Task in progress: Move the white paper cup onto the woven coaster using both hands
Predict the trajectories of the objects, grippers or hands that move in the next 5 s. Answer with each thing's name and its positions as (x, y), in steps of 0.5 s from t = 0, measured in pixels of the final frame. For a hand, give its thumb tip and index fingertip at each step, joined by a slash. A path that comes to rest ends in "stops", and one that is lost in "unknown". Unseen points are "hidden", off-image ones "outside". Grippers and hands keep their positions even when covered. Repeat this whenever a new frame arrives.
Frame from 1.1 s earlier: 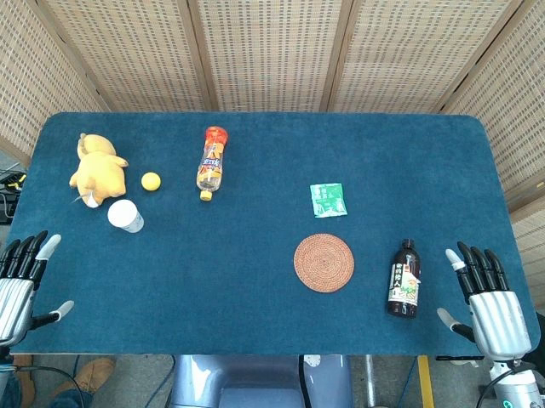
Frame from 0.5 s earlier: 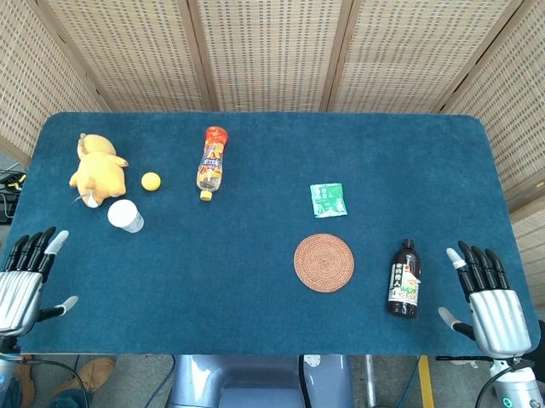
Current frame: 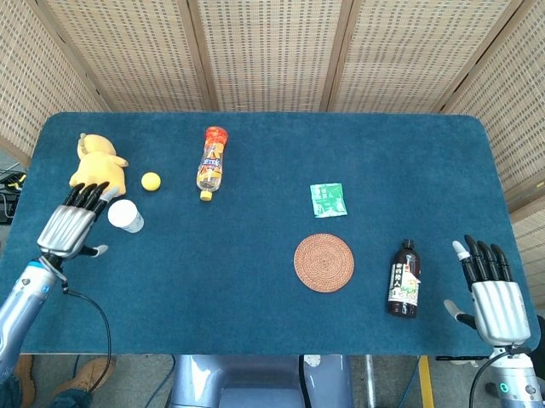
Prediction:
white paper cup: (126, 216) (126, 216) (126, 217) (152, 224) (215, 240) (247, 258) stops
left robot hand: (106, 247)/(117, 189) (119, 234)/(137, 184) (127, 235)/(141, 196) (153, 237)/(164, 209) (213, 252)/(231, 226) (241, 272)/(264, 247) (212, 254)/(247, 207) (128, 242)/(134, 182) (78, 252)/(65, 187) (68, 267)/(54, 202) (72, 268)/(60, 203)
right robot hand: (446, 302)/(455, 243) (451, 299)/(461, 240) (452, 299)/(461, 240) (453, 299)/(464, 240) (456, 298)/(469, 240) (469, 298)/(486, 240) (466, 299)/(482, 240) (452, 299)/(461, 240) (392, 293)/(380, 239) (303, 283)/(265, 237) (269, 281)/(230, 241)

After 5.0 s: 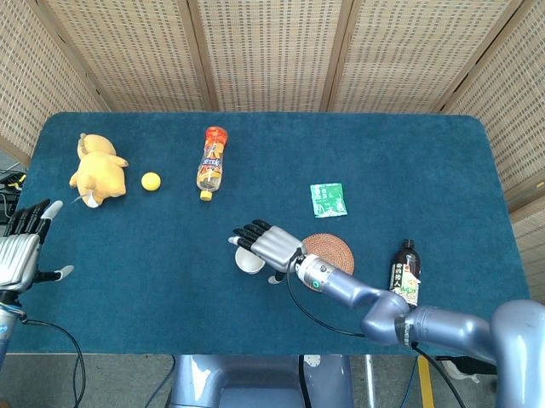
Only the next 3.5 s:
white paper cup: (250, 258) (253, 262) (275, 253) (321, 259) (332, 260) (327, 253) stops
left robot hand: (72, 268)/(60, 203) (74, 265)/(61, 201) (78, 267)/(67, 202) (84, 270)/(76, 205) (86, 271)/(79, 206) (85, 271)/(78, 206) (85, 275)/(77, 209) (85, 281)/(77, 216)
right robot hand: (270, 280)/(230, 240) (262, 284)/(237, 252) (272, 266)/(260, 243) (314, 270)/(306, 249) (330, 273)/(318, 247) (331, 273)/(312, 234) (353, 277)/(335, 223) (394, 275)/(387, 216)

